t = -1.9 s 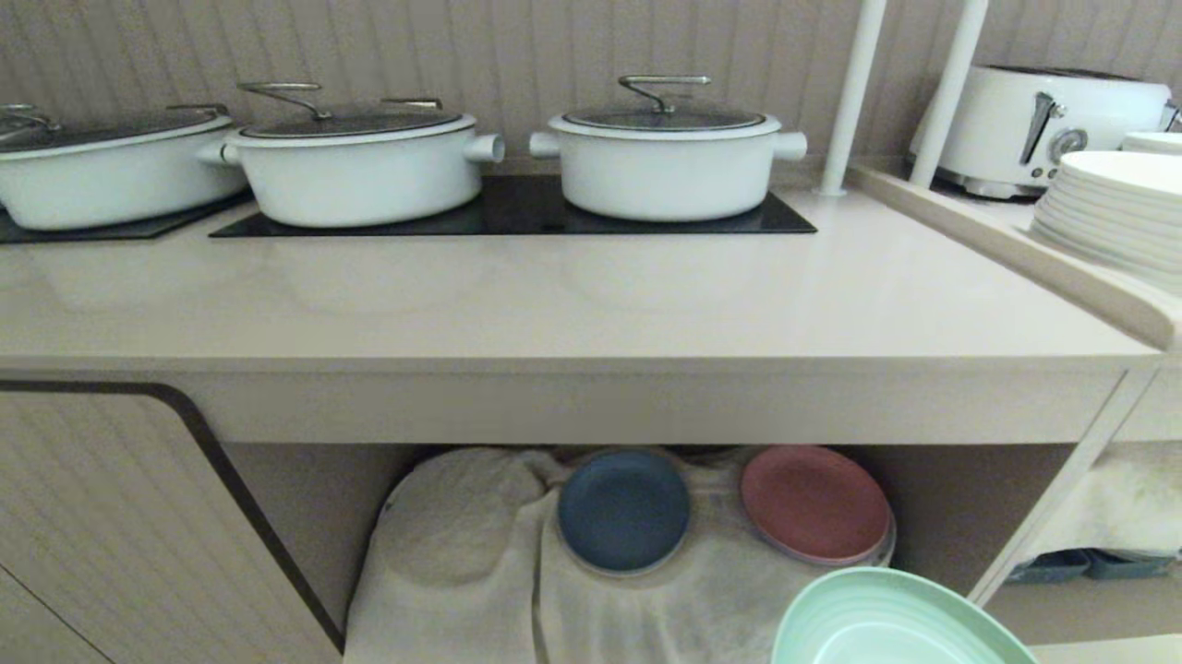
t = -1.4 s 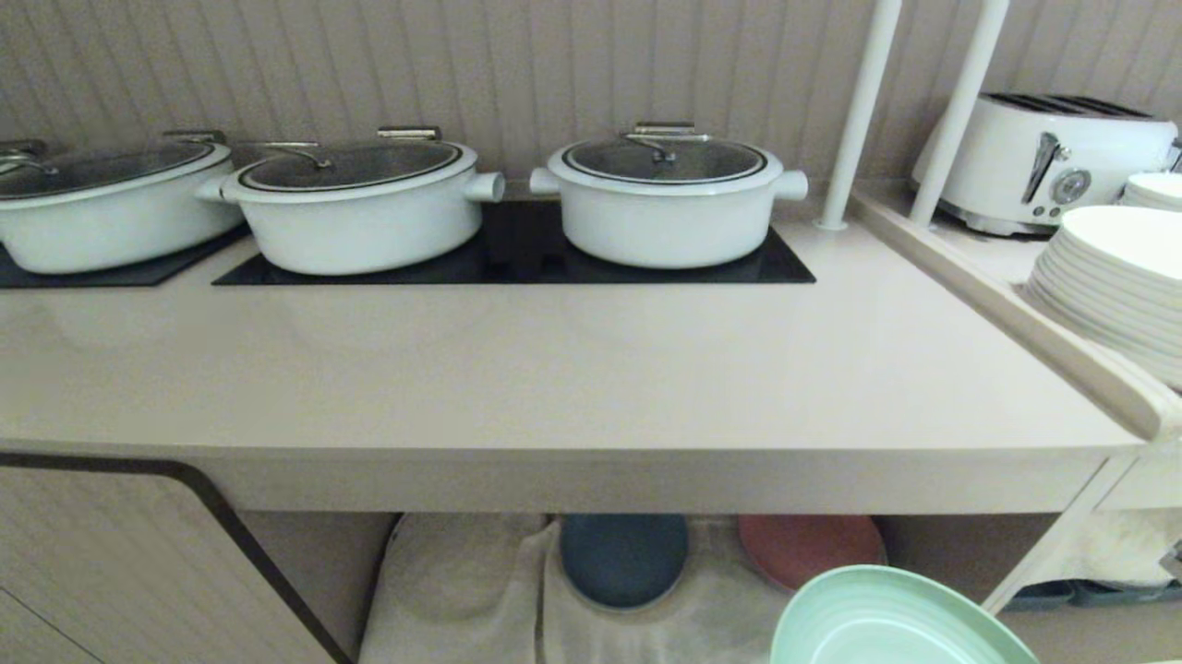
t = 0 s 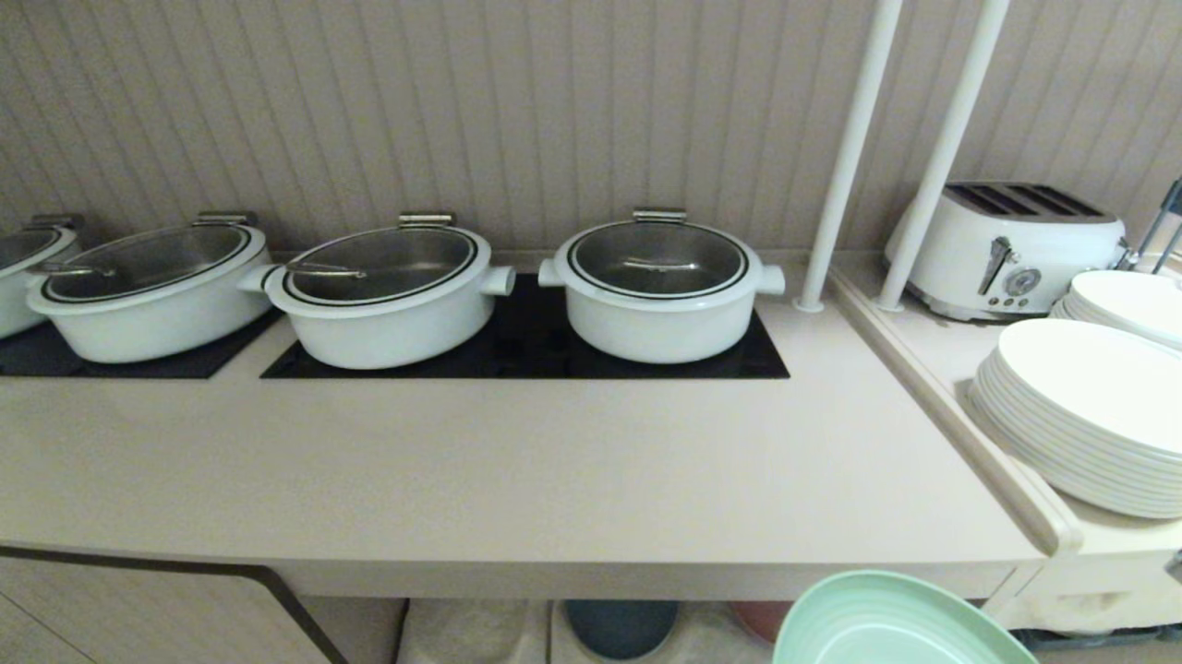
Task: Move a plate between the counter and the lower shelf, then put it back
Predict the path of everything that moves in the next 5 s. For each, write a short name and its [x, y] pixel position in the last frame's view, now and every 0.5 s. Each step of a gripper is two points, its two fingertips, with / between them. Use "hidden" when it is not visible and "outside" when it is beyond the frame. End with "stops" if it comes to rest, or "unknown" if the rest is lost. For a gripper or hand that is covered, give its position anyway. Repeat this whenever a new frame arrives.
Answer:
mint green plate: [927, 662] [927, 662] [919, 662] [901, 661] [874, 609] [828, 546] [759, 520] [699, 515] [660, 505] [633, 490] [625, 492]
robot's right gripper: outside outside outside [1014, 650]/[1018, 651] [970, 581]/[974, 581] [916, 511]/[919, 511] [837, 483]/[840, 483] [764, 469]/[767, 469] [725, 463]/[728, 463] [707, 458]/[710, 458] [697, 461]/[700, 461]

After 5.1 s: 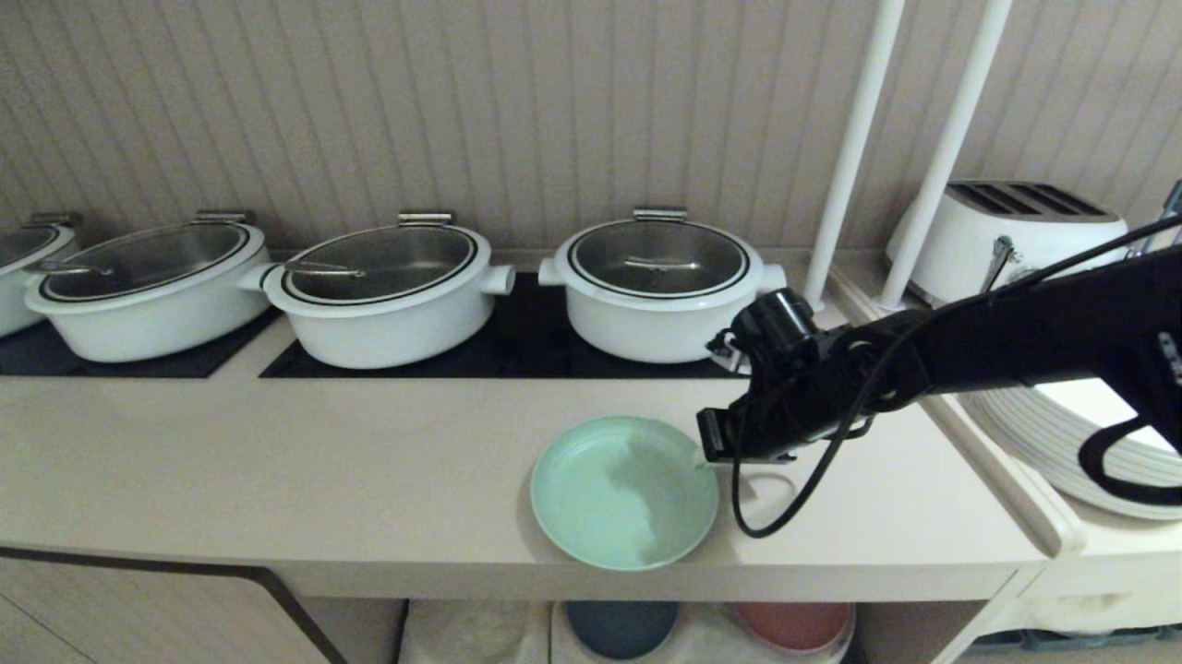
robot's right gripper: [697, 461]/[700, 461] [697, 460]/[700, 460] [697, 461]/[700, 461] [676, 449]/[714, 451] [669, 439]/[727, 444] [694, 434]/[762, 441] [762, 447]/[804, 450] [900, 444]/[904, 444] [1100, 487]/[1104, 487] outside outside

